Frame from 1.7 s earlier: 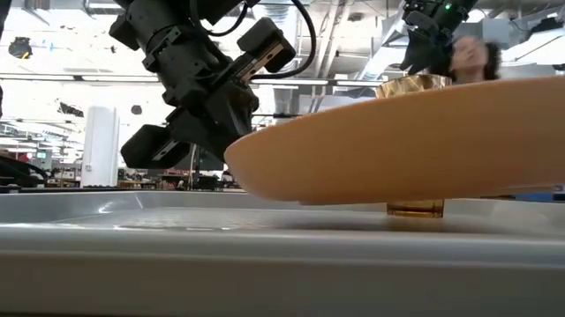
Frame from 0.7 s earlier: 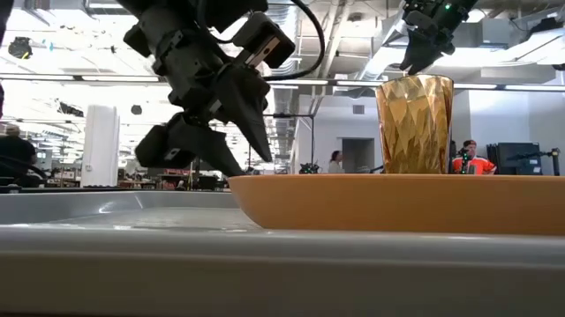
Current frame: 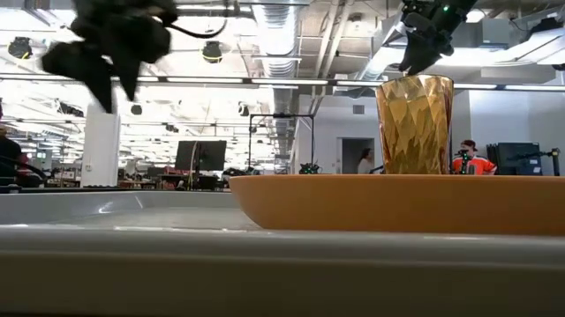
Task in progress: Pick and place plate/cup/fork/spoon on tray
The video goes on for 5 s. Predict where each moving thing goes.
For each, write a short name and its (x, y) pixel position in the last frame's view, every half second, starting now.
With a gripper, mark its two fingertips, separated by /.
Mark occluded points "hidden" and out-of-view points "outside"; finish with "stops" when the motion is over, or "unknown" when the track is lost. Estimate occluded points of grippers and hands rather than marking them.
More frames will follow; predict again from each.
fork with peach handle: hidden hidden hidden hidden hidden hidden (128, 125) (150, 151) (170, 174) (131, 208) (143, 210)
robot's left gripper: (113, 112)/(131, 102) outside outside outside outside (2, 173)/(5, 173) (129, 129)/(132, 128) (194, 155)/(197, 154) (203, 166)/(206, 165) (168, 204)/(173, 203) (180, 206)/(190, 204)

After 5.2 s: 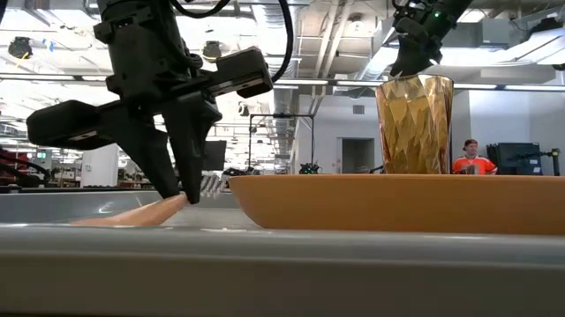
robot's left gripper: (180, 206)/(191, 203) (171, 194)/(198, 186) (192, 121)/(216, 109) (193, 121)/(217, 109) (192, 121)/(215, 110) (191, 122)/(214, 110) (188, 123)/(211, 111) (188, 123)/(210, 111) (190, 116)/(211, 104) (196, 84)/(215, 71) (205, 58)/(222, 44)
robot's right gripper: (391, 76)/(400, 82) (392, 77)/(402, 83) (480, 91)/(497, 102) (562, 80)/outside outside outside outside outside outside outside (470, 3)/(470, 4)

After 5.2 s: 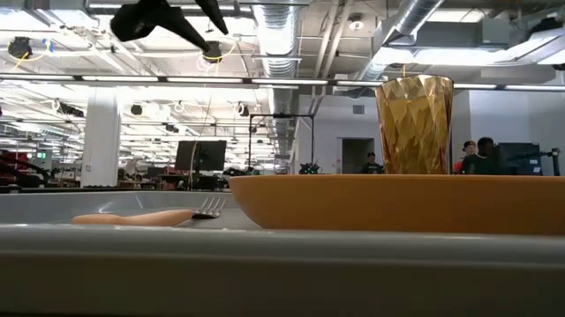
spoon with wooden handle: hidden hidden (237, 20) (234, 14) (236, 5) (235, 5) (234, 7) (235, 7) (235, 6) (228, 1) (229, 3)
robot's left gripper: (211, 51)/(226, 38) (250, 33)/(257, 17) (230, 21)/(233, 5) outside (240, 5)/outside (242, 4)/outside (240, 1)/outside (235, 5)/outside outside (234, 18)/outside (245, 10)/outside
robot's right gripper: outside (332, 5)/(333, 5) (254, 22)/(254, 22) (246, 16)/(246, 17) (246, 6)/(246, 7) (247, 6)/(247, 7) (248, 8)/(248, 9) (249, 10)/(249, 10) (250, 1)/(250, 1) outside outside

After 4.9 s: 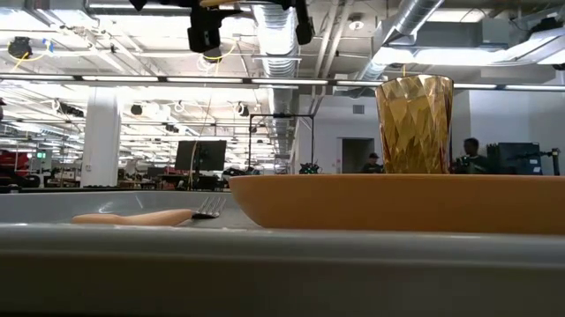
spoon with wooden handle: (230, 1) (228, 12) (224, 23) (217, 30) (209, 38) (218, 42) (219, 41) (218, 41) (215, 41) (216, 57) (170, 77)
robot's left gripper: (241, 10)/outside (247, 6)/outside (239, 32)/(240, 30) (217, 66)/(217, 66) (205, 52)/(205, 53) (214, 56)/(214, 57) (218, 51)/(217, 52) (222, 48)/(222, 50) (235, 49)/(235, 53) (203, 42)/(200, 33) (162, 2)/outside
robot's right gripper: outside outside/(249, 0) (250, 13)/(255, 24) (254, 20)/(264, 43) (250, 13)/(257, 39) (257, 11)/(260, 35) (256, 28)/(260, 45) (257, 34)/(258, 40) (260, 47)/(260, 47) (268, 69)/(268, 69) (231, 80)/(231, 80)

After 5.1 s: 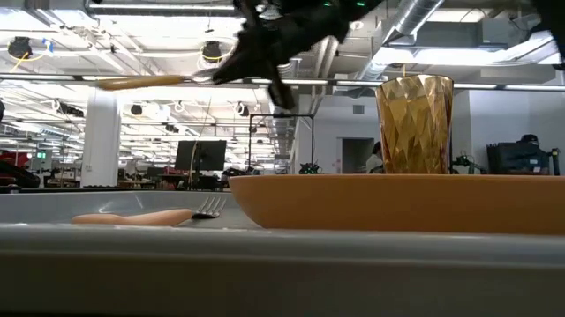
spoon with wooden handle: (159, 81) (93, 129) (67, 157) (69, 172) (72, 185) (78, 194) (84, 197) (84, 200) (99, 212) stops
robot's right gripper: (217, 78)/(217, 78) (165, 105)/(165, 105) (164, 122)/(164, 122) (160, 128)/(160, 128) (155, 153)/(156, 154) (163, 161)/(166, 165) (163, 162)/(171, 169) (163, 162)/(172, 171) (167, 153)/(175, 161) outside outside

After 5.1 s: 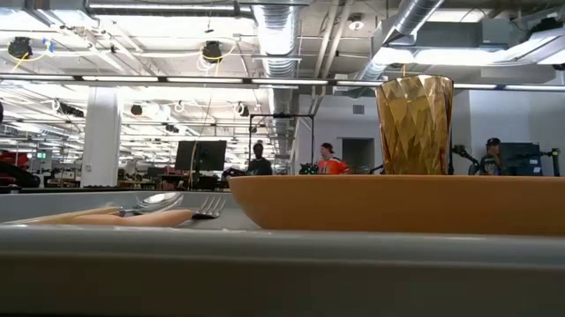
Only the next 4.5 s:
robot's left gripper: outside outside outside outside (154, 56)/(143, 27) (154, 59)/(142, 32) (153, 60)/(140, 37) (153, 85)/(144, 62) (155, 89)/(147, 67) (155, 89)/(147, 67)
robot's right gripper: outside outside outside (448, 20)/(443, 28) (447, 24)/(442, 32) (441, 52)/(437, 59) (441, 62)/(437, 68) (445, 101)/(441, 104) stops

